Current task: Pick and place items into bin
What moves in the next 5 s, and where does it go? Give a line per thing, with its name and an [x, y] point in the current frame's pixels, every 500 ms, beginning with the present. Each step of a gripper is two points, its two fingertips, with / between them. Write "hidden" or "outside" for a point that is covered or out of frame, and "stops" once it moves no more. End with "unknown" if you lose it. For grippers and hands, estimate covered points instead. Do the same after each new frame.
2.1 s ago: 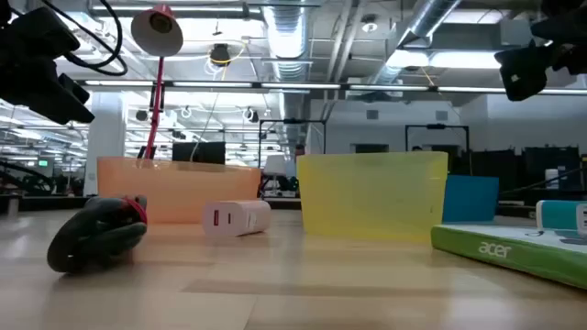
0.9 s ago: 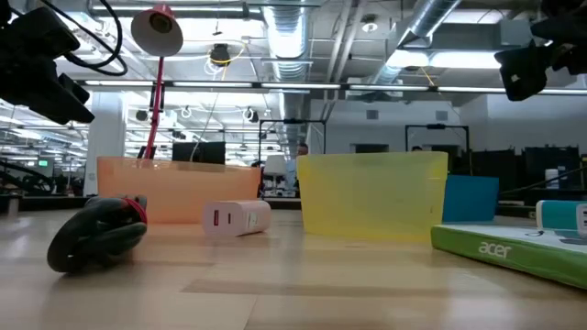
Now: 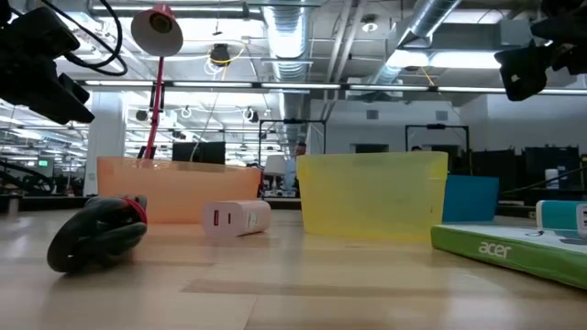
robot's left gripper: [91, 119]/[91, 119] [93, 121]/[93, 121] [93, 122]/[93, 122] [97, 119]/[97, 119] [132, 55]/[132, 55] outside outside [159, 4]/[160, 2] [158, 12]/[160, 8] [160, 40]/[162, 40] [148, 90]/[147, 96]
robot's right gripper: [531, 34]/[496, 59] [532, 37]/[495, 57] outside/[493, 15] outside outside/[479, 3] outside/[446, 13] [505, 82]/[517, 97] [576, 153]/[585, 153] [560, 160]/[570, 159] [550, 161]/[569, 157] [543, 176]/[570, 174]

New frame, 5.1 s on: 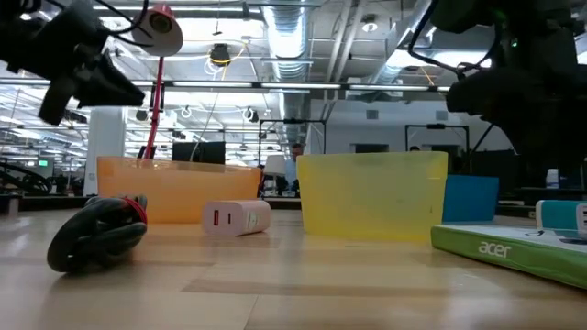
teal and white USB charger: [565, 217] [565, 217] [563, 217] [554, 214] [552, 217] [543, 216] [479, 150] [454, 144] [455, 176] hidden hidden
robot's left gripper: [145, 99]/[143, 105] [135, 119]/[129, 125] [135, 119]/[129, 125] [134, 119]/[129, 125] [134, 119]/[129, 125] [134, 119]/[129, 125] [134, 119]/[129, 125] [135, 115]/[129, 121] outside outside outside
robot's right gripper: [542, 180]/[571, 179] [542, 194]/[583, 190] [549, 206]/outside [542, 227]/outside [531, 238]/[568, 236] [529, 234]/[547, 232] [451, 146]/[464, 151] [437, 150]/[448, 153] [441, 190]/[453, 191] [439, 216]/[450, 215] [435, 204]/[456, 202]

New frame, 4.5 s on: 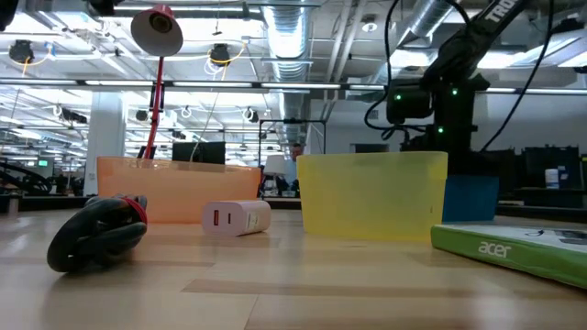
pale pink USB charger: [237, 218] [237, 218] [237, 218] [237, 218] [237, 218] [237, 218] [237, 218] [239, 217] [250, 205] [262, 180] [283, 99]
robot's left gripper: outside outside [177, 12]/[175, 4] [201, 37]/[193, 24] [258, 93]/[246, 85] [262, 156]/[236, 148] [262, 197]/[232, 198] [257, 216]/[230, 218] [262, 225]/[235, 230] [271, 209]/[246, 211] [273, 123]/[252, 123]
robot's right gripper: [439, 216]/[450, 215] [435, 204]/[456, 202] [396, 108]/[411, 121] [390, 81]/[397, 101] [378, 41]/[378, 70] [389, 43]/[386, 73] [388, 43]/[386, 74] [388, 43]/[386, 74] [388, 43]/[387, 74] [389, 44]/[387, 74] [392, 58]/[393, 84]

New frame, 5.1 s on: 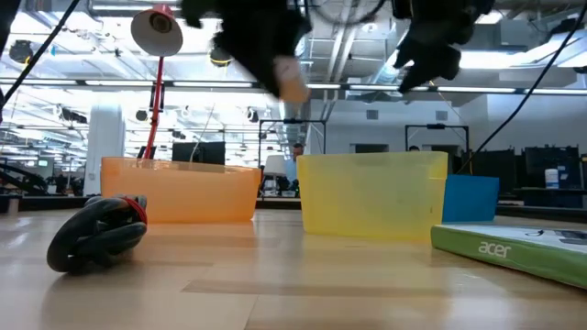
pale pink USB charger: [288, 80] [360, 63] [404, 105] hidden hidden hidden hidden hidden hidden hidden hidden
robot's left gripper: [298, 97]/[282, 100] [366, 73]/[363, 75] [409, 113]/[411, 114] [426, 169]/[431, 172] [420, 176]/[422, 181] [431, 154]/[432, 164] [376, 67]/[378, 71] [264, 5]/outside [166, 16]/outside outside outside
robot's right gripper: [397, 70]/[401, 92] [532, 97]/[541, 107] [567, 75]/[585, 89] [559, 71]/[575, 86] [559, 71]/[576, 86] [565, 68]/[582, 86] [559, 63]/[576, 83] [515, 42]/[527, 66] [492, 35]/[500, 57] [441, 19]/[453, 35] [421, 44]/[438, 52]

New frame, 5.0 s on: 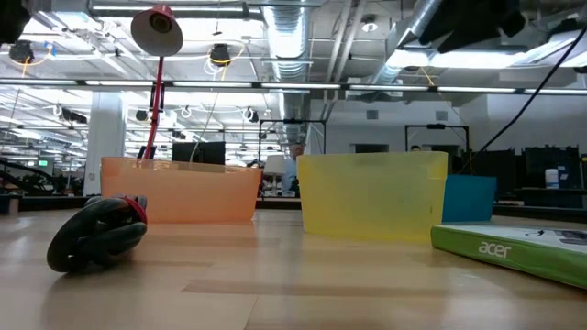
hot pink charger: hidden hidden hidden hidden hidden [43, 91] [200, 89] [337, 106] hidden hidden hidden
robot's left gripper: outside outside outside outside outside outside/[21, 153] [234, 99]/[247, 91] [347, 116]/[354, 107] [421, 157]/[429, 152] [412, 190]/[422, 189] [410, 186]/[420, 186]
robot's right gripper: [421, 44]/[438, 52] [416, 55]/[436, 60] [416, 59]/[436, 63] [415, 59]/[436, 63] [415, 59]/[436, 63] [415, 59]/[436, 63] [416, 59]/[437, 63] [459, 64]/[478, 73] stops

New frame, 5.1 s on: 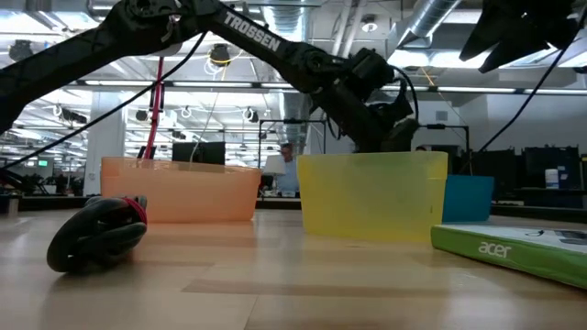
robot's left gripper: [410, 180]/[420, 179] [375, 76]/[383, 71] [263, 1]/outside [202, 14]/[208, 15] [174, 66]/[181, 61] [168, 54]/[174, 46] [168, 56]/[174, 49] [168, 56]/[174, 49] [168, 59]/[175, 51] [170, 64]/[177, 56] [172, 68]/[179, 61]
robot's right gripper: [461, 62]/[480, 71] [492, 61]/[506, 73] outside outside outside outside outside outside/[585, 127] outside outside outside

